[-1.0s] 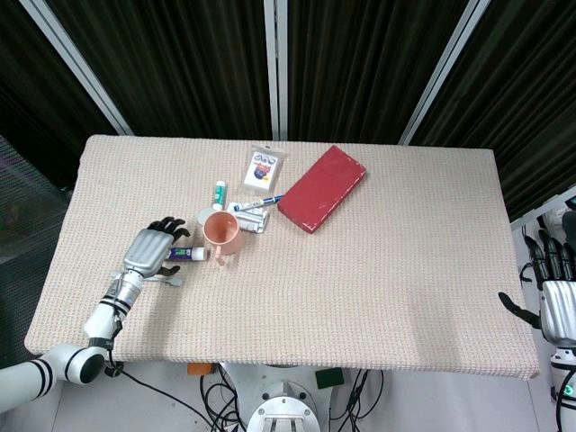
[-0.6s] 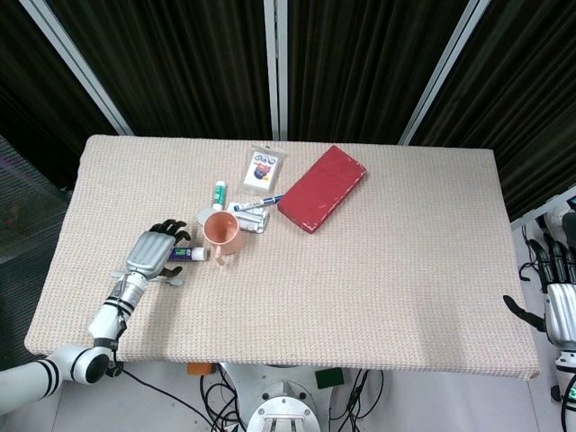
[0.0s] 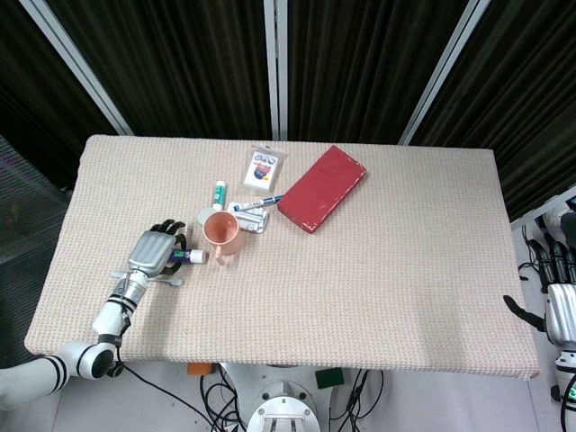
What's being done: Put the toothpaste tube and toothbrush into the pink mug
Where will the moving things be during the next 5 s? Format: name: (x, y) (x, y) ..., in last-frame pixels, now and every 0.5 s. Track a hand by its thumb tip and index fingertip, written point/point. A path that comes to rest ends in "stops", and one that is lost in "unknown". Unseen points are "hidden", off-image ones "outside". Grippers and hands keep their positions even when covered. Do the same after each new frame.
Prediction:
purple toothpaste tube: (178, 256) (174, 248) (148, 219) (173, 217) (209, 214) (213, 225) stops
left robot hand: (180, 264)/(184, 249) (178, 255)/(180, 243) (148, 224)/(140, 204) (171, 222)/(167, 199) (209, 220)/(203, 195) (214, 232)/(212, 212) (214, 236)/(214, 210) (212, 233)/(214, 208) (205, 230)/(208, 203) (156, 233)/(160, 210) (144, 282)/(154, 263)
right robot hand: (504, 296)/(530, 240) (508, 298)/(536, 242) (508, 299)/(536, 243) (508, 296)/(541, 240) (509, 297)/(540, 241) (508, 299)/(538, 243) (508, 299)/(538, 243) (508, 299)/(538, 243) (508, 298)/(538, 242) (512, 295)/(545, 239) (513, 295)/(545, 240)

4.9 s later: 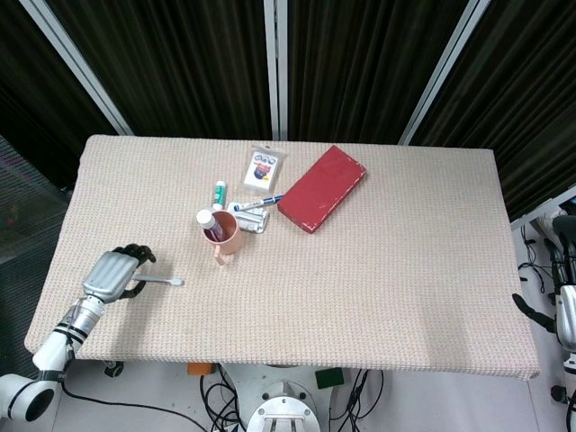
light gray toothbrush: (147, 278) (147, 278) (147, 278) (146, 279) (146, 279) (148, 265) (166, 227) (204, 214) (228, 204) (222, 203) (218, 218)
left robot hand: (144, 282)/(155, 261) (143, 284)/(151, 269) (142, 283)/(146, 274) (140, 282)/(143, 274) (140, 282)/(143, 274) (145, 268)/(147, 261) (159, 230)/(163, 222) (201, 221)/(204, 210) (229, 214)/(234, 207) (225, 212)/(226, 204) (218, 213)/(220, 207)

